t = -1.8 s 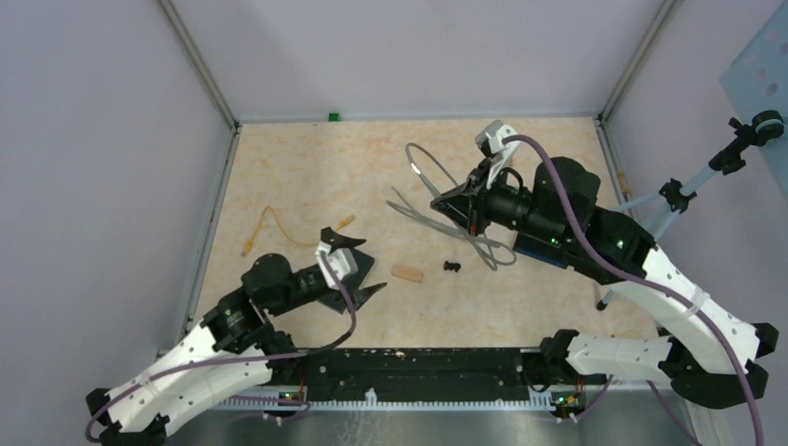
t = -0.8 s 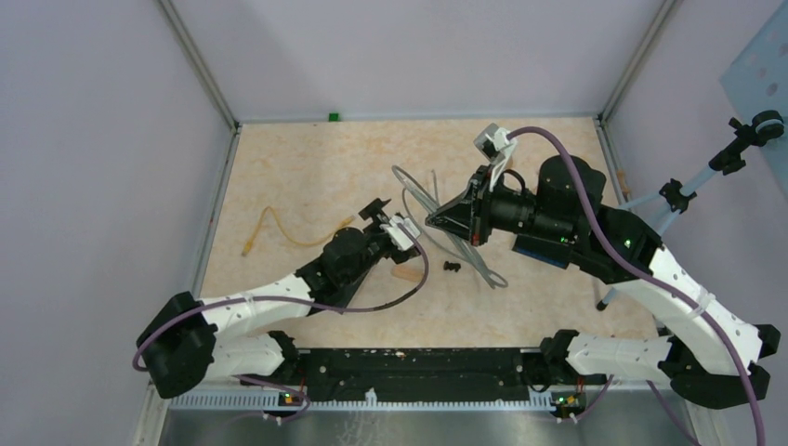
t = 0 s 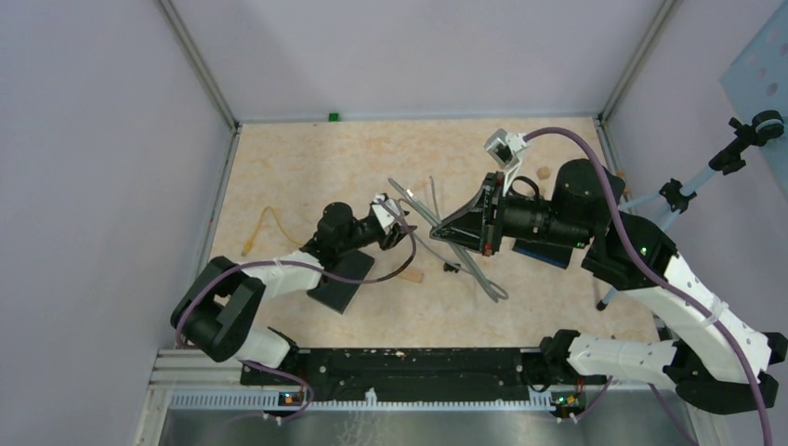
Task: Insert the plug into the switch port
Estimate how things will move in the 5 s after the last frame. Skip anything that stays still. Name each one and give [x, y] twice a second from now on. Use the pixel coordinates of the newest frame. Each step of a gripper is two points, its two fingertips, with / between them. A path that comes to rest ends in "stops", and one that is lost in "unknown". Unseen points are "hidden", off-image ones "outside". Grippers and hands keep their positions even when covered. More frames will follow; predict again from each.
grey coiled network cable: [446, 237] [448, 223] [451, 210] [437, 217] [433, 229] [432, 236] [434, 239] [412, 254] [399, 266] [418, 262] [433, 255]
robot's left gripper: [409, 212]/[416, 225] [417, 207]/[417, 207] [411, 185]/[411, 185] [382, 205]/[398, 232] [365, 211]/[382, 239] [359, 211]/[378, 241] [370, 211]/[373, 213] [354, 223]/[354, 223] [347, 226]/[347, 226] [382, 221]/[382, 221] [393, 193]/[402, 201]
robot's right gripper: [431, 229]/[432, 228] [445, 219]/[446, 218] [439, 182]/[440, 180] [435, 204]/[435, 202] [438, 218]/[438, 216] [443, 226]/[442, 224] [462, 241]/[462, 239] [425, 229]/[425, 227] [399, 230]/[400, 229] [420, 222]/[430, 220] [476, 177]/[512, 173]

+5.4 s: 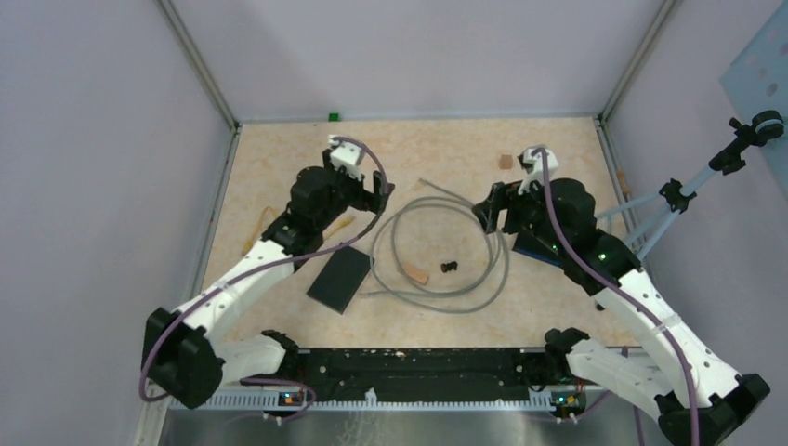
grey coiled network cable: [440, 251] [440, 251] [441, 249] [450, 237] [452, 244] [444, 258] [440, 238] [447, 240] [452, 254] stops
black switch with blue ports: [543, 246] [543, 246] [543, 246] [544, 246] [557, 244] stops
robot's left gripper: [359, 170]/[391, 183] [307, 212]/[342, 218] [303, 223]/[338, 228] [302, 223]/[338, 228] [302, 223]/[337, 228] [302, 223]/[337, 228] [299, 222]/[335, 227] [284, 210]/[320, 205] [249, 170]/[280, 145] [249, 155]/[277, 123] [242, 156]/[270, 124]
robot's right gripper: [473, 207]/[501, 200] [406, 305]/[418, 285] [405, 311]/[419, 287] [425, 283]/[429, 278] [428, 283]/[430, 280] [420, 308]/[421, 306] [410, 289]/[411, 286] [425, 289]/[426, 286] [429, 307]/[437, 296] [392, 292]/[395, 280] [381, 288]/[382, 279]

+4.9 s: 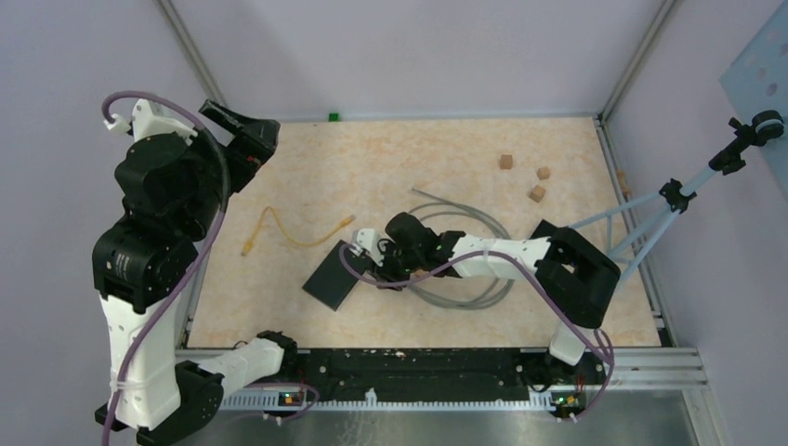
robot's left gripper: [243, 155]/[271, 123] [232, 160]/[260, 129] [237, 175]/[267, 148] [259, 210]/[295, 194] [272, 223]/[310, 212] [276, 231]/[313, 221] [292, 225]/[327, 227] [336, 227]/[355, 259] [366, 233]/[374, 268] [408, 271]/[414, 308] [403, 253]/[416, 294]
robot's right gripper: [378, 286]/[380, 277] [384, 292]/[385, 284] [385, 287]/[385, 285] [384, 287]/[387, 265] [385, 285]/[389, 265] [402, 283]/[403, 282] [404, 258]/[405, 257] [436, 248]/[436, 246] [437, 258]/[437, 256] [438, 255]/[439, 253] [432, 262]/[432, 260]

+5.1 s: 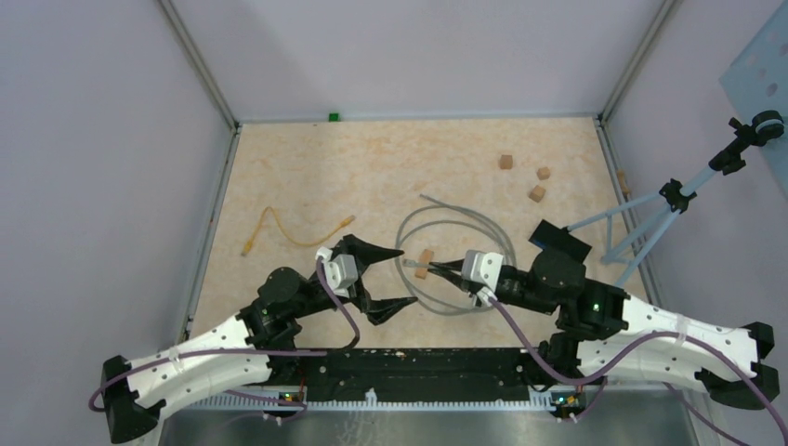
grey coiled network cable: [454, 257] [454, 258] [453, 259] [453, 259] [452, 260] [451, 261] [450, 265] [445, 270] [443, 274] stops
robot's left gripper: [404, 253]/[416, 295] [408, 265]/[414, 309] [410, 276]/[413, 309] [408, 274]/[411, 313] [400, 272]/[404, 315] [397, 273]/[400, 317] [404, 283]/[404, 321] [399, 287]/[396, 332] [398, 297]/[395, 331] [391, 293]/[389, 329] [388, 297]/[387, 325]
robot's right gripper: [428, 265]/[429, 263] [414, 280]/[414, 277] [414, 279]/[414, 277] [420, 279]/[420, 277] [420, 293]/[420, 291] [423, 292]/[423, 290] [407, 304]/[407, 302] [401, 308]/[401, 306] [397, 304]/[397, 302] [397, 313]/[397, 311] [398, 315]/[398, 313]

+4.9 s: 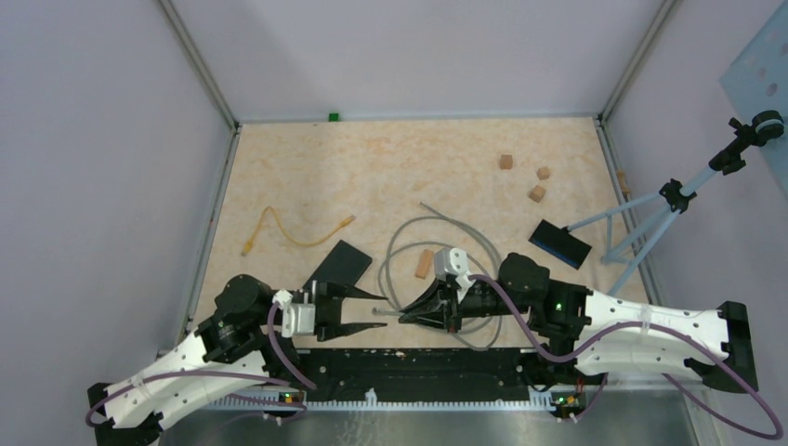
grey coiled network cable: [440, 278] [440, 278] [442, 276] [450, 274] stops
robot's left gripper: [388, 298]/[387, 322] [388, 307]/[388, 317] [389, 307]/[389, 307] [376, 279]/[376, 279] [362, 308]/[362, 308] [370, 307]/[370, 307] [378, 309]/[378, 309] stops
robot's right gripper: [398, 315]/[398, 313] [398, 316]/[398, 314] [403, 316]/[404, 296] [427, 285]/[437, 258] [408, 297]/[411, 277] [381, 312]/[382, 301] [380, 316]/[381, 302] [387, 314]/[388, 305] [386, 315]/[387, 306] [385, 314]/[386, 303] [385, 311]/[385, 309]

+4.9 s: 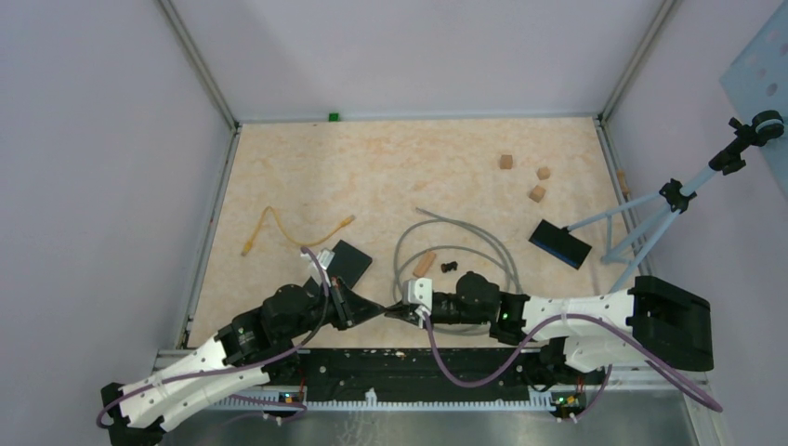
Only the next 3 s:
robot's left gripper: [382, 308]/[382, 308] [364, 295]/[378, 294] [337, 277]/[366, 276] [331, 266]/[365, 270] [301, 258]/[333, 250] [302, 274]/[330, 262] [326, 277]/[347, 269]
robot's right gripper: [385, 311]/[385, 309] [390, 302]/[390, 300] [393, 300]/[393, 299] [395, 298]/[395, 297] [392, 288]/[392, 287] [378, 306]/[378, 305] [381, 300]/[382, 299]

